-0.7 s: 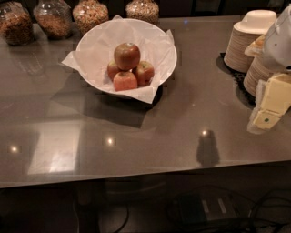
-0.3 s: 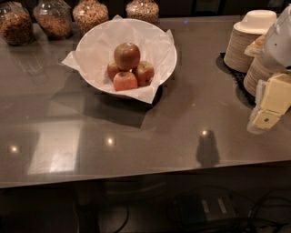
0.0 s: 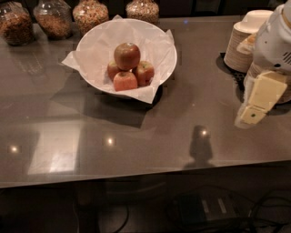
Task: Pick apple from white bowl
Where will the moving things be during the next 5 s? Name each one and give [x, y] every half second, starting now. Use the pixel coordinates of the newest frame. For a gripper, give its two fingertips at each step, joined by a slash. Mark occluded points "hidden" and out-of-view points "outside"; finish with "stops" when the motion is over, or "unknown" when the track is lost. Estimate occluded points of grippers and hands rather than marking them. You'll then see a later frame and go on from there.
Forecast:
robot gripper with yellow fingers: [242, 126]/[238, 49] [220, 117]/[222, 45] [198, 108]/[207, 41] [175, 97]/[190, 36] [153, 89]/[170, 33] [141, 84]/[158, 31] [139, 83]/[156, 32] [133, 79]/[150, 32] [125, 76]/[143, 34] [119, 76]/[136, 38] [115, 73]/[130, 41]

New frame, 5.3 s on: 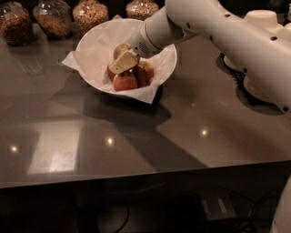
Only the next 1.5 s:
dark red apple: [126, 56] [126, 56] [129, 50] [133, 40]
robot gripper with yellow fingers: [113, 71]/[127, 42] [113, 69]/[127, 43] [117, 64]/[130, 38] [122, 56]/[134, 29]

